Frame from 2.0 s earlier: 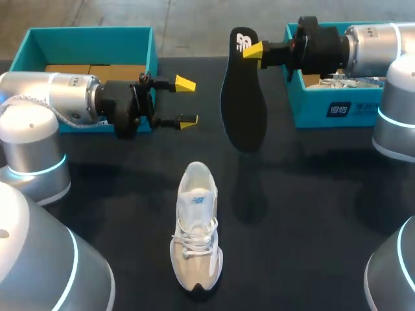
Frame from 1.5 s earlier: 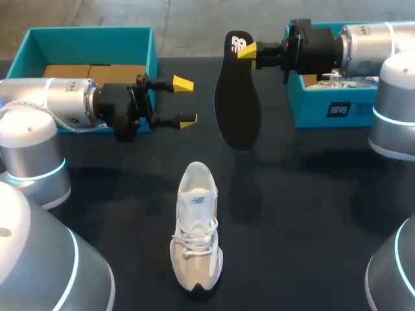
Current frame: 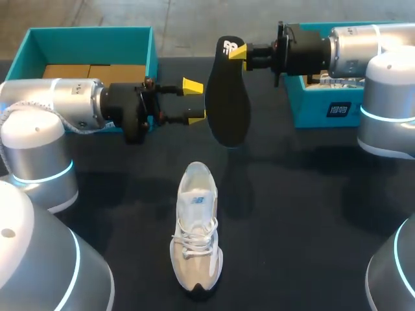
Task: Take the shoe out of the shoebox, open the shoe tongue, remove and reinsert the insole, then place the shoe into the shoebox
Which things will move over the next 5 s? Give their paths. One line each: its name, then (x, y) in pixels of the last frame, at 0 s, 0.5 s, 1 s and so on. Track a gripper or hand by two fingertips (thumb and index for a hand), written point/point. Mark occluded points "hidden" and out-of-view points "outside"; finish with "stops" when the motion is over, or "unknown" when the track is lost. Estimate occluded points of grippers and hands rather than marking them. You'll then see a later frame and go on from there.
black and blue insole: (228, 94) (228, 94) (228, 94) (228, 91) (229, 90) (228, 90) (212, 99) (194, 113) (187, 121) (179, 117) (165, 107)
robot's left gripper: (203, 90)/(205, 112) (218, 82)/(219, 102) (227, 82)/(228, 94) (228, 84)/(228, 92) (229, 88)/(229, 90) (229, 87)/(229, 89) (211, 96)/(211, 98) (190, 111)/(190, 113) (186, 113)/(186, 115) (183, 111)/(183, 114) (166, 99)/(166, 102)
robot's right gripper: (229, 57)/(229, 58) (229, 57)/(229, 58) (229, 57)/(229, 58) (229, 57)/(229, 58) (229, 57)/(229, 58) (230, 46)/(230, 62) (234, 58)/(233, 90) (232, 73)/(230, 105) stops

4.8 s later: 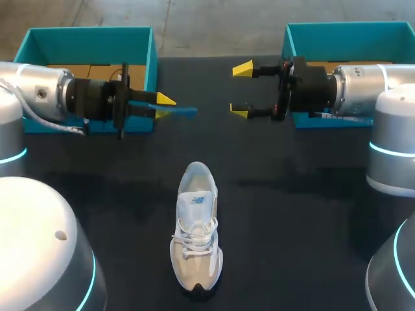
black and blue insole: (166, 108) (163, 106) (160, 103) (157, 102) (159, 108) (161, 113) (162, 119) (164, 122) stops
human hand: outside outside outside outside outside outside outside outside (232, 12)/(237, 15) (297, 21)/(303, 27) (297, 21)/(304, 28)
robot's left gripper: (174, 105)/(174, 107) (159, 98)/(159, 101) (156, 100)/(155, 102) (156, 100)/(155, 100) (157, 98)/(156, 98) (159, 98)/(158, 97) (163, 103)/(162, 101) (167, 108)/(166, 106) stops
robot's right gripper: (232, 74)/(231, 106) (232, 74)/(231, 106) (232, 74)/(231, 105) (232, 74)/(231, 105) (233, 74)/(231, 105) (233, 74)/(231, 105) (233, 74)/(231, 106) (233, 74)/(231, 105) (225, 82)/(224, 112) (204, 96)/(205, 124) (188, 87)/(200, 117)

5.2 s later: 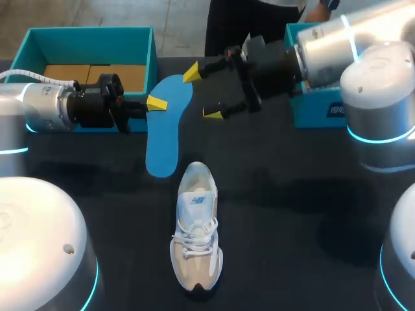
human hand: (303, 22)/(309, 28) outside outside outside outside outside (298, 18)/(305, 22) (298, 18)/(303, 23) outside outside (295, 20)/(303, 25)
robot's right gripper: (183, 81)/(202, 111) (169, 69)/(198, 98) (156, 64)/(195, 87) (142, 69)/(186, 83) (131, 76)/(177, 84) (131, 69)/(178, 78) (156, 73)/(201, 88) (174, 71)/(213, 92) (192, 76)/(225, 100) (203, 86)/(227, 114) (211, 83)/(223, 114)

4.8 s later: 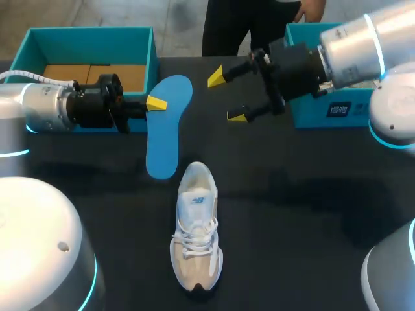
black and blue insole: (166, 126) (165, 119) (164, 112) (161, 99) (157, 83) (152, 79) (156, 79) (164, 89) (166, 95) stops
human hand: (295, 21)/(304, 25) (294, 19)/(302, 24) (293, 18)/(300, 23) (290, 14)/(295, 21) (285, 10)/(287, 18) (246, 5)/(250, 11) (231, 3)/(236, 6) outside outside outside outside
robot's left gripper: (166, 108)/(166, 106) (166, 108)/(166, 106) (166, 102)/(165, 101) (158, 101)/(158, 100) (156, 82)/(156, 82) (151, 87)/(150, 89) (159, 84)/(159, 86) (165, 88)/(165, 90) (165, 95)/(165, 97) stops

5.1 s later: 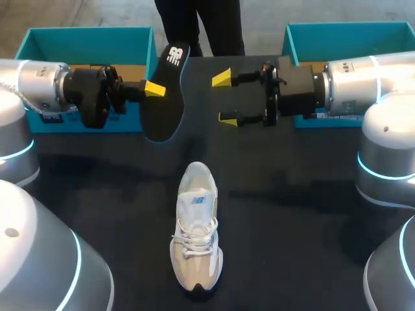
black and blue insole: (165, 94) (170, 95) (178, 95) (178, 98) (173, 99) (171, 100) (171, 100) (171, 100) (177, 102) (182, 103) (187, 103)
robot's left gripper: (165, 93)/(165, 94) (170, 93)/(170, 94) (179, 92)/(179, 94) (179, 97)/(179, 98) (171, 98)/(171, 99) (171, 98)/(171, 99) (171, 98)/(171, 99) (172, 99)/(172, 100) (179, 99)/(179, 101) (184, 101)/(184, 102) (187, 100)/(187, 102)
robot's right gripper: (212, 85)/(219, 115) (212, 85)/(218, 115) (212, 84)/(218, 115) (212, 84)/(218, 115) (212, 84)/(218, 115) (212, 84)/(218, 115) (203, 88)/(212, 117) (191, 97)/(199, 123) (189, 103)/(194, 120) (190, 110)/(194, 123) (192, 109)/(195, 121)

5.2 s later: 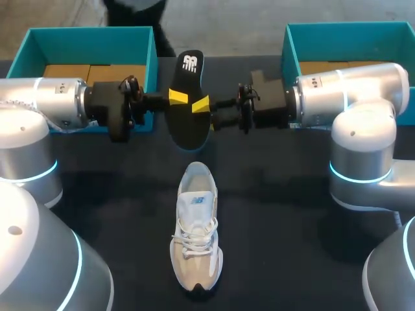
black and blue insole: (188, 102) (189, 102) (189, 102) (188, 105) (188, 107) (190, 108) (195, 109) (198, 110) (200, 112) (203, 122) (206, 120)
robot's left gripper: (187, 100)/(187, 101) (188, 100)/(188, 101) (188, 100)/(188, 102) (187, 100)/(187, 102) (186, 98)/(187, 107) (173, 94)/(174, 119) (153, 105)/(151, 134) (136, 108)/(134, 142) (139, 113)/(134, 147) (151, 139)/(137, 174) (140, 151)/(123, 185)
robot's right gripper: (192, 110)/(195, 121) (192, 111)/(195, 121) (191, 113)/(193, 120) (189, 114)/(190, 119) (188, 116)/(189, 118) (191, 116)/(191, 118) (198, 122)/(198, 123) (202, 125)/(202, 126) (201, 127)/(202, 127) (206, 141)/(207, 141) (209, 140)/(209, 140)

